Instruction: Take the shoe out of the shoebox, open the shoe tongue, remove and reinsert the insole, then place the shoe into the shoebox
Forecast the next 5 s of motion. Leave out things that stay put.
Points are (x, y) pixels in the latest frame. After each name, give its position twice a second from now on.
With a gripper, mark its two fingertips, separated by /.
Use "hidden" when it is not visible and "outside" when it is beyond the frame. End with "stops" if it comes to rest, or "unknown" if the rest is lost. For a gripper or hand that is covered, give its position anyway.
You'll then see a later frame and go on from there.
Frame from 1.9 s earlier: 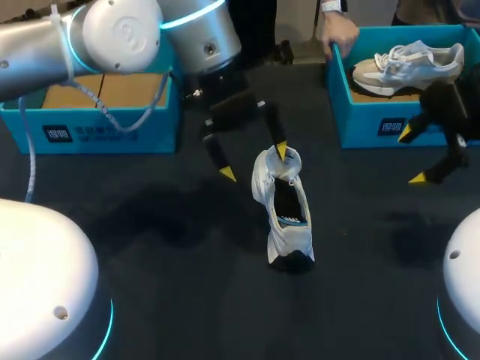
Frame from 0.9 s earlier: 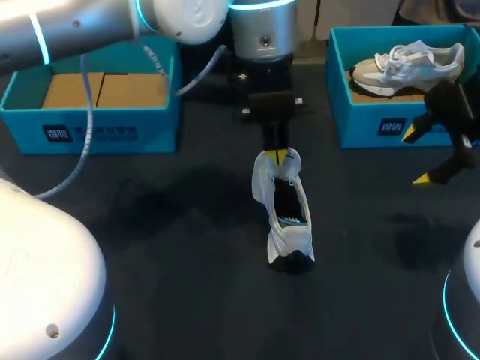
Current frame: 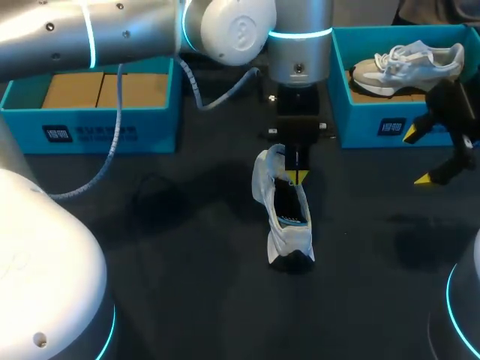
robot's left gripper: (297, 182)/(296, 182) (292, 192)/(291, 192) (286, 207)/(286, 207) (292, 218)/(291, 218) (295, 220)/(294, 221) (294, 223)/(294, 223) (294, 235)/(293, 235) (293, 232)/(292, 232) (291, 246)/(290, 246) (288, 235)/(287, 235) (287, 215)/(287, 215)

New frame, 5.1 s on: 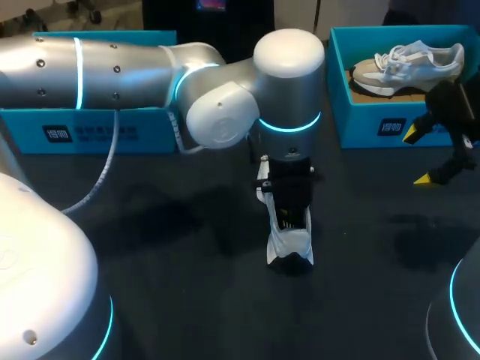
robot's left gripper: (288, 211)/(287, 211) (297, 202)/(278, 204) (305, 197)/(265, 196) (310, 188)/(270, 189) (307, 163)/(267, 161) (302, 143)/(272, 143) (294, 159)/(278, 159) (294, 172)/(279, 172) (293, 189)/(280, 188) (289, 206)/(279, 205) (292, 199)/(282, 200)

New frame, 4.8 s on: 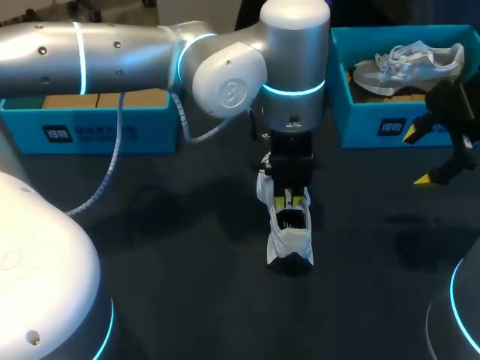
robot's left gripper: (291, 204)/(284, 204) (289, 204)/(280, 204) (293, 188)/(283, 189) (299, 175)/(275, 189) (293, 168)/(273, 199) (279, 172)/(261, 200) (281, 178)/(264, 208) (293, 196)/(283, 229) (297, 216)/(292, 252) (289, 232)/(290, 270) (288, 238)/(291, 275)

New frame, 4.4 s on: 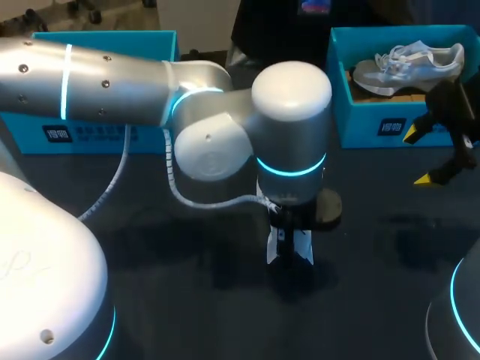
white sneaker with black heel: (286, 213) (286, 213) (286, 213) (285, 209) (280, 190) (272, 156) (274, 131) (275, 114) (251, 99) (203, 75) (151, 60)
robot's left gripper: (289, 230)/(289, 267) (289, 237)/(292, 275) (287, 245)/(291, 268) (287, 250)/(290, 267) (286, 232)/(288, 244) (274, 200)/(275, 211) (276, 171)/(277, 182) (276, 155)/(275, 167) (241, 138)/(238, 149) (186, 111)/(182, 121) (127, 94)/(123, 103)

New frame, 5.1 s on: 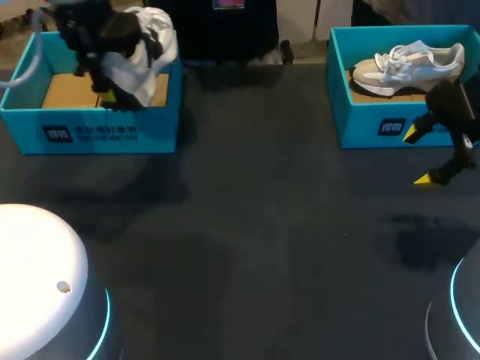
white sneaker with black heel: (140, 57) (97, 49) (53, 41) (37, 35) (39, 30) (45, 28) (56, 31) (63, 37) (69, 42) (76, 48) (85, 61)
robot's left gripper: (116, 92)/(112, 100) (70, 85)/(65, 94) (34, 73)/(31, 82) (18, 64)/(14, 72) (18, 59)/(15, 66) (14, 58)/(8, 65) (7, 50)/outside (4, 45)/outside (5, 44)/outside (17, 52)/(7, 53) (31, 65)/(21, 66)

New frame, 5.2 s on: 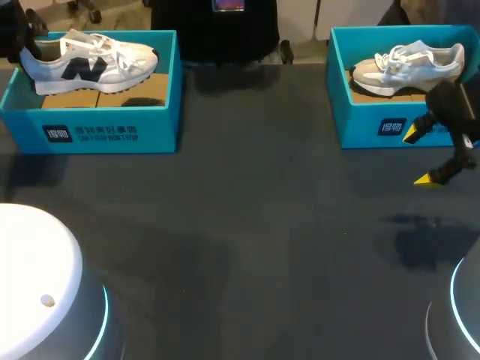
white sneaker with black heel: (89, 66) (99, 77) (100, 86) (101, 96) (101, 104) (101, 109) stops
robot's left gripper: (36, 69)/(26, 69) (47, 78)/(37, 79) (48, 90)/(39, 91) (49, 101)/(39, 101) (50, 109)/(41, 109) (49, 118)/(40, 117) (55, 120)/(40, 119) (62, 113)/(28, 111) (63, 98)/(29, 98) (65, 79)/(29, 81) (62, 62)/(24, 65)

